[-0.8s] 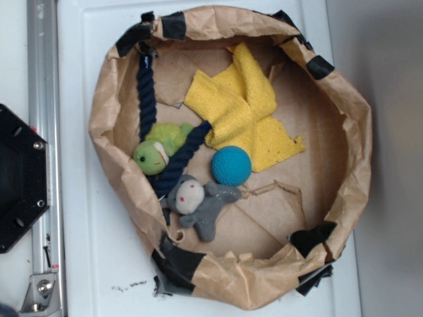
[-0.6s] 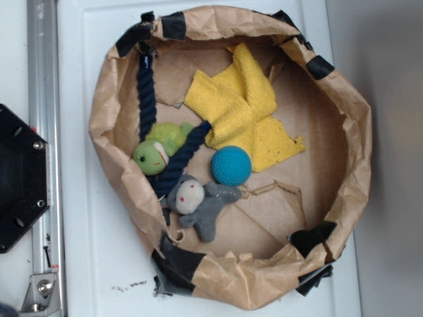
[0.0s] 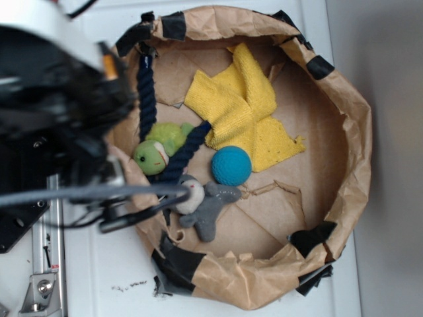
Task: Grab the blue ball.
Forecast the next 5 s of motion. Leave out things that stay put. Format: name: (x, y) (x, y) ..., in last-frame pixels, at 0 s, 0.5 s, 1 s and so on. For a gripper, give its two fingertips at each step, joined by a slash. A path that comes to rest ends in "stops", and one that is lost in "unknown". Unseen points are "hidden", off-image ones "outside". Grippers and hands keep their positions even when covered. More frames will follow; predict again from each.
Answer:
blue ball: (231, 166) (231, 166) (230, 166) (227, 165) (229, 168) (246, 170) (285, 168) hidden hidden hidden hidden
black robot gripper: (46, 142)/(109, 129) (170, 125)/(230, 104) (207, 129)/(259, 103) (212, 126)/(261, 102) (215, 117)/(268, 95) (217, 109)/(273, 90) (226, 123)/(284, 110) (249, 149)/(311, 149) (258, 139)/(311, 154) (262, 134)/(304, 151) (260, 126)/(296, 139)

